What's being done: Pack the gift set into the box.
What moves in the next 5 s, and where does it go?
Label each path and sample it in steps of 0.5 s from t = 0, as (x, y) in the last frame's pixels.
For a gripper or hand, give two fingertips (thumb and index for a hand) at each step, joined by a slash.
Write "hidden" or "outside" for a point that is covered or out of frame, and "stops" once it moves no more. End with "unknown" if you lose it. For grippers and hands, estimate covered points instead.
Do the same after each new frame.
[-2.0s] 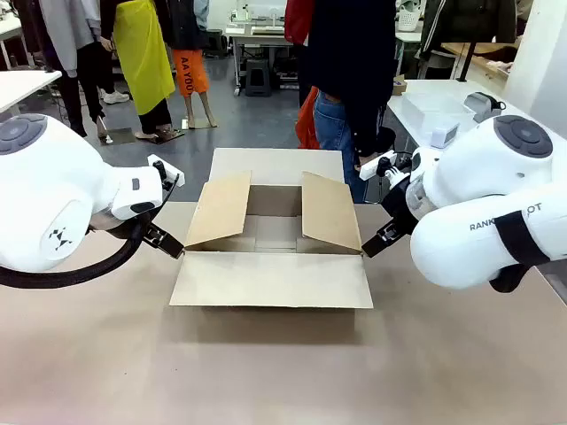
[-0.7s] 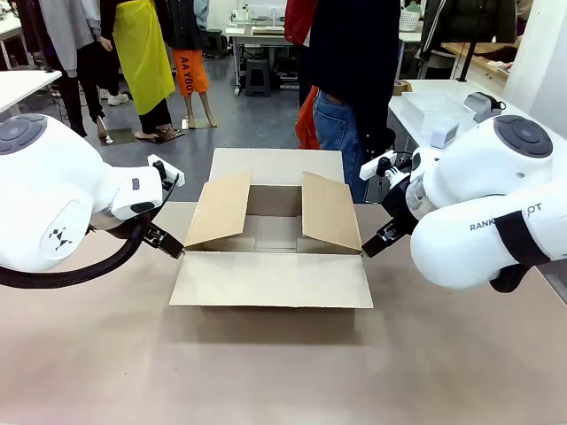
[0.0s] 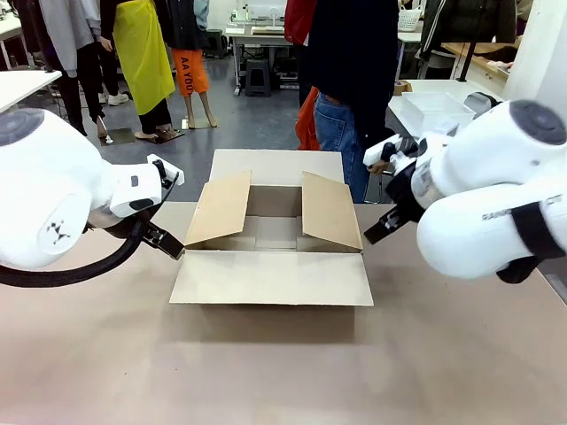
small white box: (445, 134) (445, 134) (445, 134) (445, 134) (442, 133) (435, 111) hidden hidden hidden hidden hidden
hand on the left: (385, 168)/(376, 174) (386, 167)/(377, 173) (385, 167)/(376, 173) (396, 143)/(384, 151) (437, 133)/(435, 142) (439, 106)/(445, 111) outside outside outside outside outside
robot's left gripper: (177, 255)/(146, 237) (109, 182)/(73, 187) outside outside (34, 173)/(25, 208) (202, 179)/(173, 190) (215, 192)/(185, 199) (251, 212)/(215, 211) (258, 206)/(220, 202) (258, 210)/(220, 202) (248, 211)/(210, 200)
robot's right gripper: (399, 213)/(368, 233) (465, 181)/(431, 180) outside outside (526, 226)/(516, 192) (374, 236)/(342, 237) (386, 200)/(353, 201) (371, 175)/(338, 173) (372, 179)/(339, 178) stops

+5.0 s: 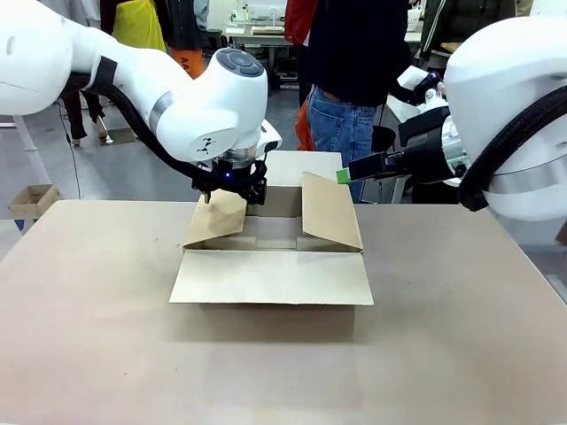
robot's left gripper: (248, 211)/(210, 200) (232, 192)/(193, 182) (191, 178)/(149, 174) (153, 191)/(112, 198) stops
robot's right gripper: (372, 178)/(339, 178) (372, 179)/(339, 178) (373, 179)/(340, 179) (373, 180)/(340, 179) (373, 181)/(340, 182) (366, 188)/(329, 199) (325, 178)/(289, 197) (327, 197)/(290, 220) (333, 208)/(297, 227) (348, 198)/(312, 216) (382, 170)/(343, 189)

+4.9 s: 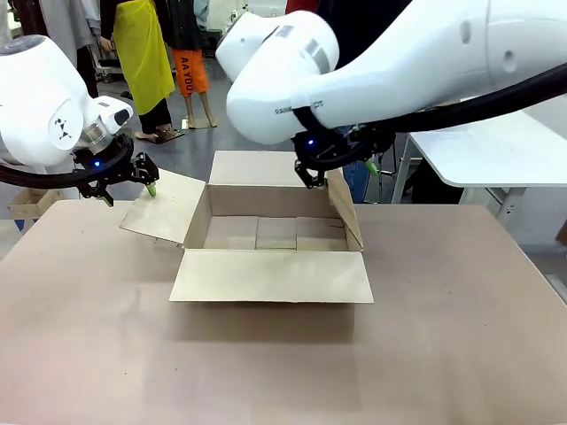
translucent plastic basket: (437, 112) (437, 112) hidden hidden (411, 119) (392, 133) (375, 126) (326, 122) (303, 150) (288, 184) (273, 219)
small white box: hidden hidden hidden hidden hidden hidden hidden (283, 108) (269, 139) (252, 178) (234, 217)
gray zippered pencil case: hidden hidden hidden hidden hidden hidden hidden (327, 117) (316, 147) (302, 185) (289, 223)
hand on the left: outside outside outside outside outside (335, 126)/(342, 147) (325, 112)/(326, 131) (283, 99)/(273, 110) (264, 120)/(247, 131) (254, 149)/(231, 163) (243, 178)/(215, 194)
robot's right gripper: (374, 174)/(336, 192) (406, 181)/(365, 194) (417, 210)/(374, 216) (414, 202)/(371, 209) stops

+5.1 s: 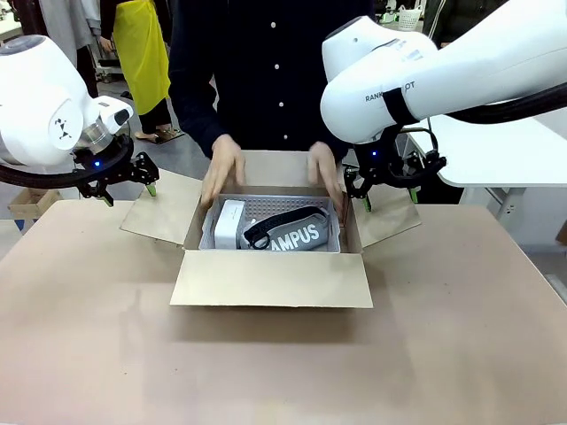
brown cardboard box: (274, 233) (274, 233) (274, 233) (274, 233) (274, 233) (274, 233) (274, 233) (274, 234) (274, 240) (275, 239) (274, 254)
hand on the left: (241, 184)/(212, 200) outside outside outside outside (191, 172)/(176, 180) (220, 174)/(214, 195) (218, 184)/(219, 211) (186, 224)/(184, 253) (220, 224)/(198, 246) (231, 206)/(196, 212)
hand on the right: (313, 183)/(339, 206) outside outside outside outside (371, 174)/(370, 192) (351, 170)/(342, 193) (342, 173)/(338, 193) (324, 190)/(352, 207) (304, 193)/(314, 196) (315, 222)/(330, 235)
robot's left gripper: (153, 194)/(113, 202) (152, 192)/(112, 200) (86, 119)/(43, 141) (26, 111)/(14, 158) (24, 113)/(17, 161) stops
robot's right gripper: (414, 202)/(371, 209) (413, 200)/(370, 206) (449, 148)/(399, 151) (487, 189)/(450, 159) (482, 215)/(460, 175) (488, 215)/(462, 176) stops

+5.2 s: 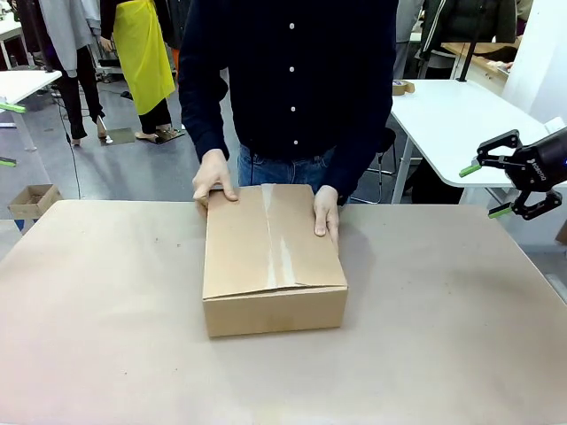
hand on the left: (236, 198)/(196, 198) (242, 198)/(203, 200) (242, 198)/(206, 208) (242, 198)/(209, 215) (242, 198)/(209, 215) (242, 198)/(209, 215) (242, 198)/(209, 215) (242, 198)/(209, 215) (242, 198)/(209, 215) (242, 198)/(209, 215) (238, 191)/(211, 209)
hand on the right: (320, 234)/(336, 251) (317, 229)/(335, 249) (312, 212)/(331, 232) (308, 197)/(327, 215) (308, 197)/(328, 217) (308, 197)/(328, 217) (308, 197)/(328, 216) (308, 197)/(328, 215) (308, 197)/(328, 214) (308, 197)/(328, 213) (311, 191)/(326, 207)
robot's left gripper: (22, 113)/(15, 162) (22, 113)/(15, 162) (83, 81)/(97, 131) (110, 155)/(130, 177) (130, 164)/(144, 181) (218, 213)/(210, 189) (228, 226)/(221, 196) (231, 238)/(229, 204) (232, 259)/(231, 227) stops
robot's right gripper: (489, 215)/(463, 176) (489, 215)/(463, 176) (395, 184)/(369, 155) (355, 136)/(342, 113) (330, 143)/(318, 138) (282, 162)/(287, 190) (279, 172)/(285, 201) (283, 203)/(290, 231) (289, 220)/(296, 246) (302, 229)/(308, 254) (301, 228)/(307, 254)

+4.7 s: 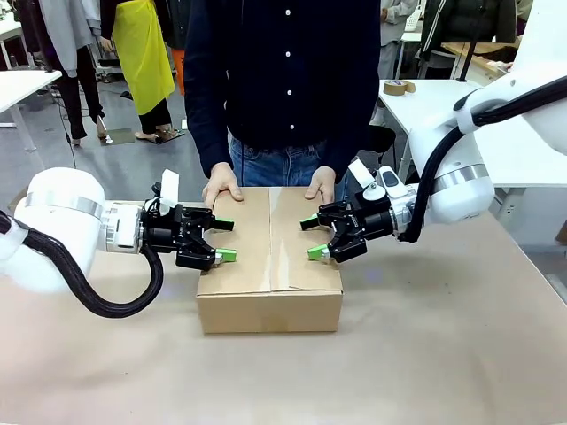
brown tape roll: (396, 88) (396, 88) (396, 88) (396, 88) (395, 92) (389, 113) (348, 130) (296, 133) (282, 145) (274, 156) (274, 160)
hand on the left: (242, 198)/(209, 215) (235, 187)/(213, 205) outside outside (342, 179)/(332, 184) (374, 137)/(369, 156) (338, 123)/(340, 138) (279, 132)/(283, 140) (275, 232)/(261, 236) (280, 307)/(275, 316) (282, 317)/(271, 334)
hand on the right: (308, 197)/(328, 213) (313, 188)/(325, 203) (335, 199)/(341, 205) (362, 135)/(369, 135) (383, 87)/(391, 84) (382, 103)/(395, 109) (341, 114)/(356, 127) (291, 108)/(304, 131) (283, 124)/(295, 145) (274, 143)/(287, 161) (273, 149)/(286, 166)

